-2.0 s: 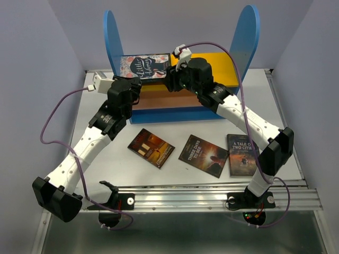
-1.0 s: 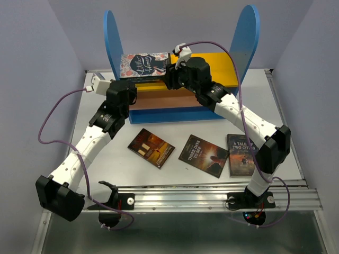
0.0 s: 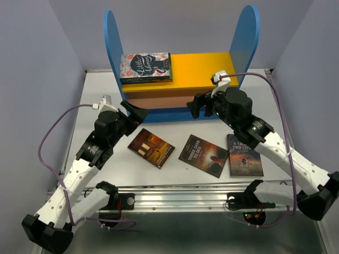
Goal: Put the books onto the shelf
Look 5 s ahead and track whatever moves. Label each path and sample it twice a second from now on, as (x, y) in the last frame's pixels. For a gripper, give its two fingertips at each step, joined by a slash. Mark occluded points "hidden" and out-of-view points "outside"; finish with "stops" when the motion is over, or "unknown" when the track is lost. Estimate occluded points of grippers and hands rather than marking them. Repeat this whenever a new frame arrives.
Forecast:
orange-brown Edward Tulane book: (151, 148) (151, 148) (151, 149) (150, 149) (150, 148) (150, 147) (153, 136) (153, 130) (152, 124) (153, 103) (154, 81)
robot's left gripper: (137, 121)/(148, 110) (138, 164)/(147, 151) (142, 159)/(147, 151) (141, 160)/(144, 152) (143, 158)/(146, 152) (143, 160)/(147, 150) (149, 154)/(155, 144) (154, 139)/(159, 135) (156, 134)/(156, 134) (160, 107)/(161, 107) (162, 59)/(164, 57)
robot's right gripper: (186, 103)/(204, 95) (172, 146)/(184, 138) (161, 151)/(171, 144) (156, 149)/(166, 145) (155, 147)/(160, 146) (163, 149)/(164, 149) (163, 141)/(163, 141) (165, 133)/(166, 133) (166, 129)/(169, 128) (187, 108)/(206, 107) (192, 107)/(211, 107)

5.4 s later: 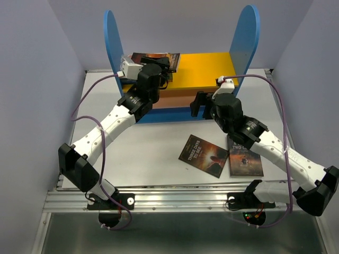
orange-brown Edward Tulane book: (155, 63) (152, 66) (150, 67) (145, 65) stops
robot's left gripper: (162, 69)/(166, 57) (160, 74)/(164, 56) (159, 75)/(164, 57) (161, 78)/(168, 61) (156, 80)/(165, 65) (144, 78)/(154, 62) (139, 77)/(150, 63) (156, 99)/(168, 88) (166, 162)/(179, 155) (178, 169)/(192, 162) (189, 163)/(197, 157)
robot's right gripper: (193, 102)/(212, 102) (187, 80)/(206, 80) (175, 69)/(193, 66) (170, 61)/(186, 57) (169, 63)/(186, 59) (184, 60)/(204, 57) (196, 71)/(216, 68) (207, 108)/(226, 111) (206, 135)/(223, 138) (202, 139)/(218, 142) (202, 144)/(217, 147)

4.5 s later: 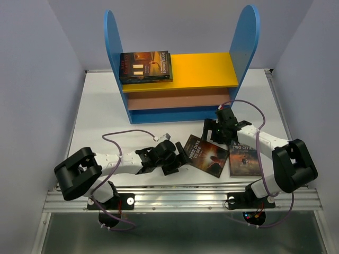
Three Days to See book: (204, 156) (202, 155) (199, 153) (197, 151) (201, 145) (195, 121) (192, 124) (185, 121) (178, 70) (155, 62) (143, 59)
robot's left gripper: (178, 169)/(192, 162) (188, 162)/(197, 157) (182, 150)/(188, 146) (182, 149)/(187, 145) (178, 156)/(189, 148) (175, 137)/(186, 135) (178, 134)/(187, 137) (181, 131)/(182, 131) (179, 86)/(180, 86) (159, 69)/(160, 68) (150, 73)/(156, 61)
robot's right gripper: (203, 139)/(218, 142) (202, 144)/(217, 147) (200, 152)/(212, 155) (199, 151)/(202, 153) (203, 146)/(203, 146) (200, 125)/(200, 125) (199, 127)/(199, 127) (199, 118)/(210, 117) (211, 112)/(227, 113) (211, 112)/(227, 114) (204, 106)/(220, 108)

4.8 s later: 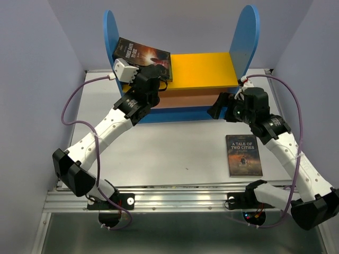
Three Days to See book: (141, 57) (146, 63) stops
A Tale of Two Cities book: (244, 155) (244, 155) (244, 155) (244, 155) (244, 155) (244, 155) (244, 155) (237, 156) (230, 156) (222, 157) (220, 155)
robot's left gripper: (151, 67)/(152, 66) (150, 78)/(157, 62) (154, 85)/(164, 70) (152, 81)/(164, 66) (151, 77)/(163, 64) (152, 79)/(165, 67) (158, 108)/(171, 99) (189, 135)/(203, 132) (210, 144)/(224, 142) (207, 148)/(218, 147) (206, 147)/(210, 146)
robot's right gripper: (208, 110)/(224, 112) (198, 92)/(213, 92) (181, 74)/(197, 69) (172, 68)/(189, 60) (174, 64)/(192, 55) (179, 67)/(198, 59) (209, 110)/(229, 110) (252, 129)/(265, 142) (246, 139)/(256, 153) (227, 142)/(236, 154) (225, 141)/(230, 147)

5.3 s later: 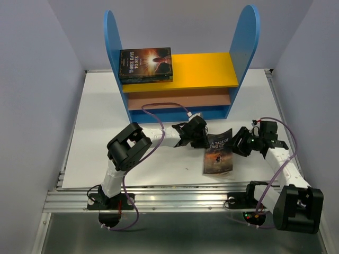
A Tale of Two Cities book: (219, 154) (219, 155) (218, 137) (215, 124) (215, 124) (202, 111) (178, 56) (153, 46) (148, 56) (147, 59) (147, 59)
robot's left gripper: (206, 147)/(209, 146) (205, 148)/(209, 147) (195, 138)/(209, 138) (191, 135)/(201, 140) (203, 138)/(204, 139) (196, 132)/(198, 133) (183, 75)/(187, 75) (162, 63)/(165, 60) (151, 71)/(164, 55) (151, 85)/(164, 72) (147, 104)/(162, 96)
robot's right gripper: (223, 145)/(229, 150) (226, 151)/(227, 152) (224, 133)/(225, 134) (223, 121)/(224, 121) (224, 120)/(224, 120) (231, 108)/(243, 110) (235, 110)/(250, 115) (236, 109)/(250, 114) (236, 108)/(251, 114) (216, 116)/(231, 118) (186, 87)/(206, 83)

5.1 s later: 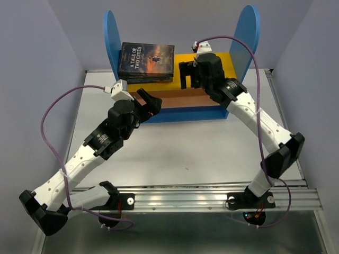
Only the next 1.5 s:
robot's left gripper: (145, 107)/(160, 99) (138, 113)/(154, 106) (137, 115)/(152, 107) (133, 118)/(148, 110)
robot's right gripper: (183, 77)/(203, 73) (175, 59)/(195, 51) (172, 55)/(190, 45) (186, 61)/(206, 54)

